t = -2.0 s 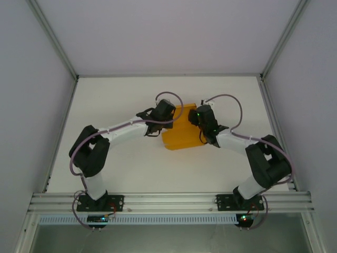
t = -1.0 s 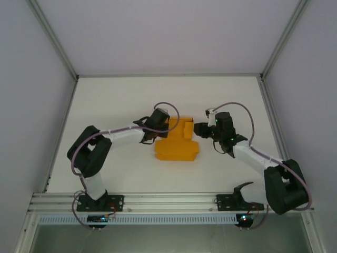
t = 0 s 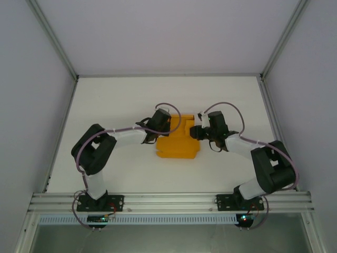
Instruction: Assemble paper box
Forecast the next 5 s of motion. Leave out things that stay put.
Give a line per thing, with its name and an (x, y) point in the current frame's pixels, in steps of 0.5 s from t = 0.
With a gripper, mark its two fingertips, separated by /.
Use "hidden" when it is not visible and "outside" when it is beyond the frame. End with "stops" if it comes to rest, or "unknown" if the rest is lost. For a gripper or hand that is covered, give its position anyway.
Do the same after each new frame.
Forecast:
robot's right gripper: (189, 129)/(194, 129) (188, 122)/(191, 122) (193, 117)/(194, 117) (191, 115)/(192, 115) (181, 126)/(194, 124) (197, 115)/(202, 115) (178, 116)/(178, 116) (175, 118)/(176, 117) stops

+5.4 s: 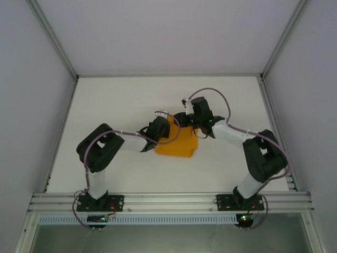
orange paper box: (178, 137) (173, 134) (172, 134) (172, 135) (178, 134) (180, 133) (176, 134) (169, 140) (156, 152) (161, 144) (161, 139)
robot's left gripper: (164, 121)/(165, 121) (156, 120)/(158, 120) (157, 119)/(159, 119) (157, 121)/(158, 121) (162, 123)/(163, 123) (165, 123)/(166, 123) (163, 124)/(164, 124) (159, 118)/(160, 119) (158, 135)/(158, 136) (162, 133)/(163, 134) (161, 125)/(161, 130)
robot's right gripper: (174, 117)/(177, 117) (206, 112)/(220, 112) (190, 126)/(197, 121) (180, 126)/(185, 123) (188, 117)/(188, 117) (192, 118)/(192, 118) (185, 119)/(198, 119) (195, 121)/(213, 120) (214, 136)/(233, 138) (215, 137)/(234, 140) (216, 137)/(235, 141)

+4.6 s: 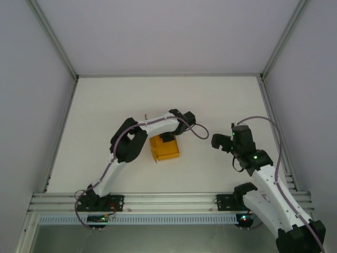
orange paper box: (162, 141) (161, 138) (161, 140) (161, 140) (164, 138) (172, 134) (177, 131) stops
robot's left gripper: (162, 130)/(162, 131) (162, 123)/(162, 130) (167, 115)/(169, 134) (115, 89)/(137, 93) (99, 118)/(119, 113) (99, 119)/(119, 114) (121, 127)/(137, 124) (149, 136)/(160, 135) (157, 137)/(166, 137) stops
robot's right gripper: (215, 137)/(234, 140) (216, 137)/(234, 141) (214, 136)/(232, 138) (178, 130)/(191, 120) (166, 133)/(170, 125) (179, 130)/(181, 129) (189, 145)/(193, 145) (189, 137)/(195, 138) (189, 140)/(192, 140) (187, 132)/(204, 132) (192, 123)/(203, 115)

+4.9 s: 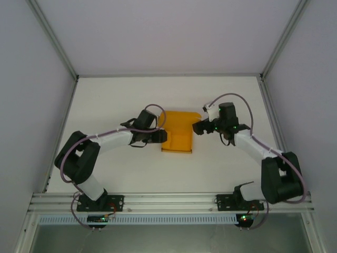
orange paper box: (178, 131) (177, 131) (174, 128) (175, 129) (175, 130) (175, 130) (179, 127) (178, 126) (173, 125) (169, 121) (168, 120)
robot's left gripper: (158, 136)/(167, 136) (158, 135)/(167, 135) (158, 134)/(164, 135) (155, 132)/(164, 133) (157, 133)/(162, 133) (161, 132)/(164, 132) (165, 128)/(166, 128) (164, 127)/(165, 127) (159, 129)/(160, 129) (152, 124)/(153, 124) (151, 123)/(152, 123)
robot's right gripper: (193, 124)/(207, 116) (189, 122)/(190, 120) (188, 121)/(188, 121) (188, 121)/(189, 121) (189, 122)/(189, 122) (189, 122)/(189, 122) (190, 121)/(190, 121) (190, 120)/(190, 120) (188, 121)/(193, 114) (204, 116)/(216, 115) (190, 126)/(197, 127)

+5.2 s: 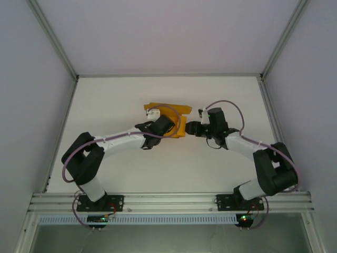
orange paper box: (167, 120) (169, 121) (170, 122) (170, 121) (169, 119) (171, 116) (174, 116) (174, 121) stops
robot's left gripper: (151, 123)/(152, 123) (152, 126)/(153, 126) (156, 131)/(157, 131) (155, 132)/(162, 132) (141, 127)/(159, 124) (119, 128)/(137, 122) (121, 131)/(139, 125) (126, 129)/(144, 126) (134, 124)/(152, 126) (145, 111)/(156, 116) (148, 114)/(157, 119)
robot's right gripper: (184, 126)/(191, 127) (177, 127)/(181, 127) (181, 131)/(183, 131) (183, 130)/(184, 130) (183, 129)/(184, 129) (185, 128)/(185, 128) (188, 129)/(189, 129) (183, 128)/(192, 126) (186, 120)/(202, 112) (182, 107)/(187, 95) (184, 111)/(187, 104)

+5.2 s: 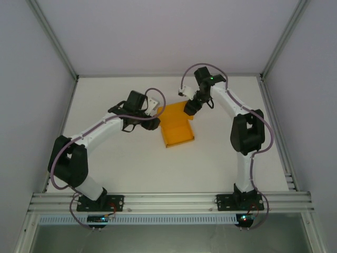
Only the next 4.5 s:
orange paper box: (176, 123) (176, 122) (176, 121) (175, 120) (175, 119) (175, 121) (173, 124) (172, 127) (169, 131) (166, 135)
robot's left gripper: (148, 113)/(158, 120) (151, 111)/(162, 119) (155, 113)/(157, 115) (158, 110)/(158, 110) (161, 107)/(161, 107) (162, 110)/(162, 110) (163, 111)/(163, 111) (162, 125)/(162, 125) (154, 133)/(161, 133) (135, 120)/(153, 118)
robot's right gripper: (185, 111)/(189, 104) (189, 112)/(191, 109) (190, 112)/(190, 112) (190, 110)/(190, 110) (186, 109)/(186, 109) (185, 114)/(185, 114) (185, 115)/(185, 115) (186, 124)/(186, 124) (181, 127)/(181, 127) (179, 128)/(180, 128)

